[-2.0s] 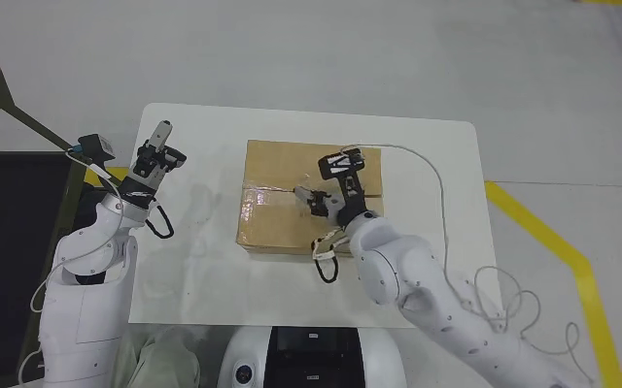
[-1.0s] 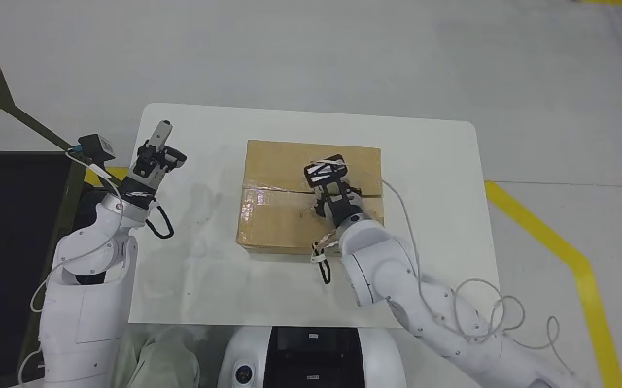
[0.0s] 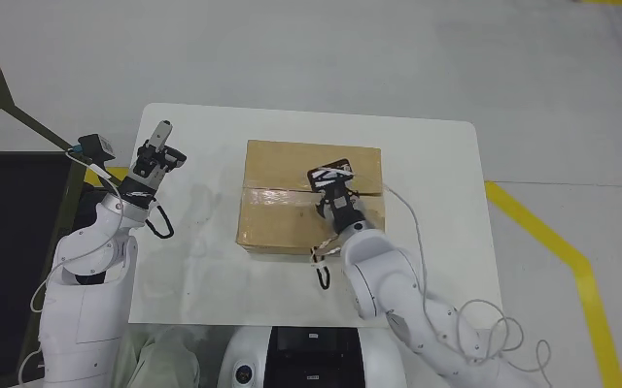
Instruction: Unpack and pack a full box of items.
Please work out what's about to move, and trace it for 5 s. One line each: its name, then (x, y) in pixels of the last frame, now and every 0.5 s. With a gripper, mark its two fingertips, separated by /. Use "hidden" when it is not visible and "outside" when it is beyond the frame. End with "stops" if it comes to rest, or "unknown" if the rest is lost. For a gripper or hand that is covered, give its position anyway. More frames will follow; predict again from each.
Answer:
robot's right gripper: (325, 181)/(326, 181) (316, 154)/(316, 154) (319, 154)/(320, 154) (316, 156)/(316, 156) (319, 151)/(327, 150) (322, 154)/(341, 154) (330, 151)/(351, 153) (387, 178)/(425, 183) (382, 176)/(435, 185) (379, 177)/(432, 185) (336, 183)/(386, 172)

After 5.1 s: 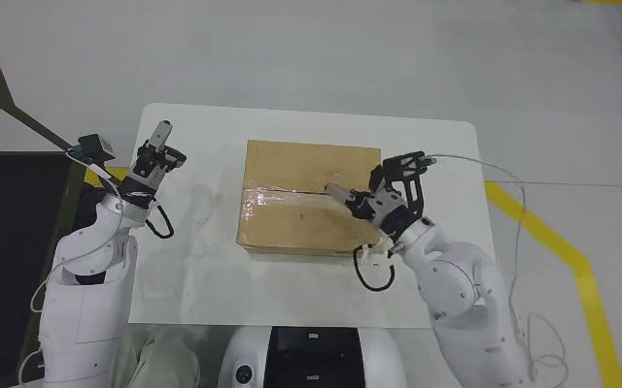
robot's left gripper: (178, 144)/(166, 124) (178, 144)/(166, 124) (178, 144)/(166, 124) (178, 144)/(166, 124) (178, 144)/(166, 124) (178, 144)/(166, 124) (178, 144)/(166, 124) (137, 118)/(121, 92) stops
robot's right gripper: (325, 188)/(375, 172) (302, 187)/(357, 166) (289, 197)/(334, 168) (288, 201)/(328, 172) (267, 178)/(295, 159) (221, 180)/(254, 175) (219, 179)/(250, 177) (213, 184)/(243, 191) (209, 173)/(242, 191) (232, 173)/(261, 197) (266, 173)/(290, 202)

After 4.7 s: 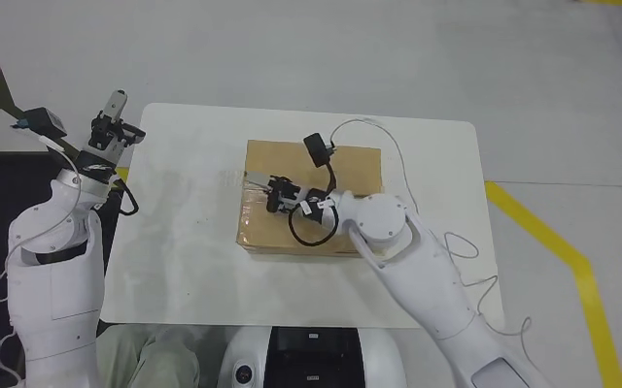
robot's right gripper: (245, 173)/(272, 199) (279, 173)/(302, 204) (320, 167)/(334, 201) (346, 167)/(357, 204) (363, 165)/(371, 197) (343, 185)/(377, 189) (343, 205)/(383, 191) (330, 202)/(375, 181) (330, 208)/(379, 177) (341, 224)/(384, 179) (348, 219)/(380, 185)

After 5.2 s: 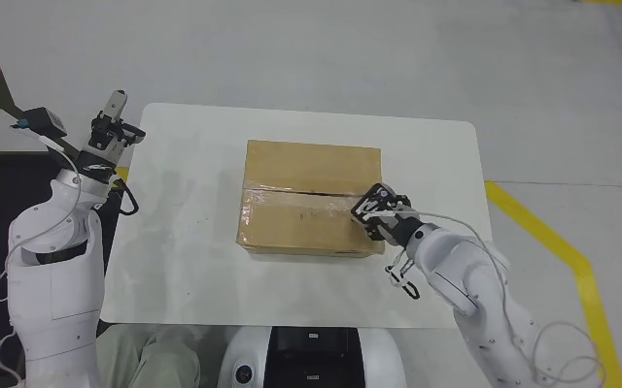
taped cardboard box: (311, 198) (311, 198) (311, 198) (312, 199) (314, 199) (315, 200) (319, 202) (324, 203) (329, 204) stops
robot's right gripper: (350, 221)/(383, 185) (356, 202)/(380, 178) (351, 196)/(361, 185) (357, 184)/(357, 184) (368, 172)/(368, 172) (381, 167)/(382, 167) (386, 177)/(386, 177) (390, 189)/(391, 188) (396, 189)/(396, 189) (388, 189)/(408, 181) (399, 187)/(426, 178)

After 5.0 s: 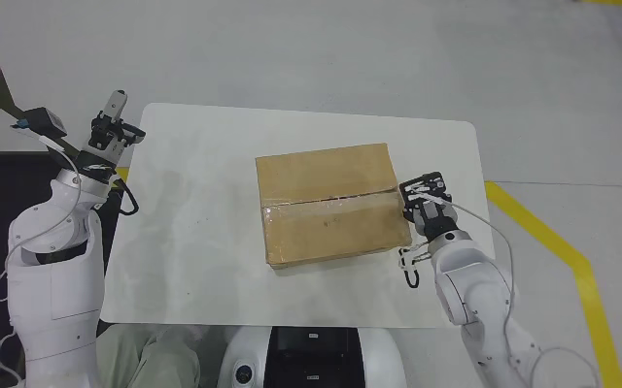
robot's right gripper: (399, 187)/(426, 178) (392, 174)/(393, 174) (330, 183)/(331, 183) (282, 204)/(282, 204) (288, 211)/(289, 211) (289, 209)/(289, 209) (284, 212)/(285, 212) (287, 203)/(287, 203) (309, 199)/(309, 200) (335, 194)/(336, 194) (358, 188)/(358, 188)

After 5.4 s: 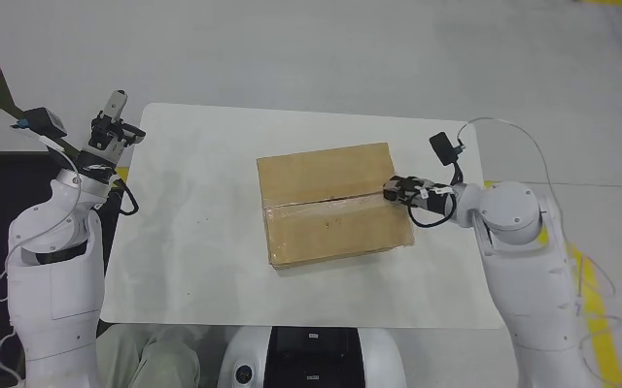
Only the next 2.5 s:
robot's right gripper: (383, 184)/(383, 185) (394, 185)/(394, 185) (411, 184)/(412, 184) (437, 163)/(437, 163) (439, 149)/(453, 160) (439, 149)/(453, 160)

